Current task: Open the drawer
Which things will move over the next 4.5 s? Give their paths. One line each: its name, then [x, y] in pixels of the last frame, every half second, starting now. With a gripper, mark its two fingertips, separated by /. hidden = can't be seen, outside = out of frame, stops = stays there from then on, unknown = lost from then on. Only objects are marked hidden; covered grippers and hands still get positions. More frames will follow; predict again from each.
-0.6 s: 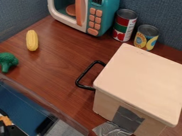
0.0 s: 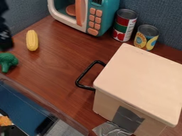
wooden drawer with red front: [130, 88] [130, 88] [130, 88] [130, 88] [130, 88] [121, 83] [103, 75] [94, 71] [93, 70] [91, 70]
yellow toy banana: hidden hidden hidden hidden hidden hidden [99, 68] [90, 64] [89, 64] [88, 64]
blue cloth: hidden hidden hidden hidden hidden hidden [104, 74] [94, 70] [93, 69] [92, 69]
black robot gripper: [0, 43]/[6, 51] [29, 54]/[38, 62] [57, 64]/[71, 73] [72, 70]/[87, 79] [78, 74]/[88, 80] [73, 73]/[79, 76] [57, 67]/[62, 70] [47, 62]/[53, 66] [45, 57]/[53, 62] [44, 52]/[52, 59]

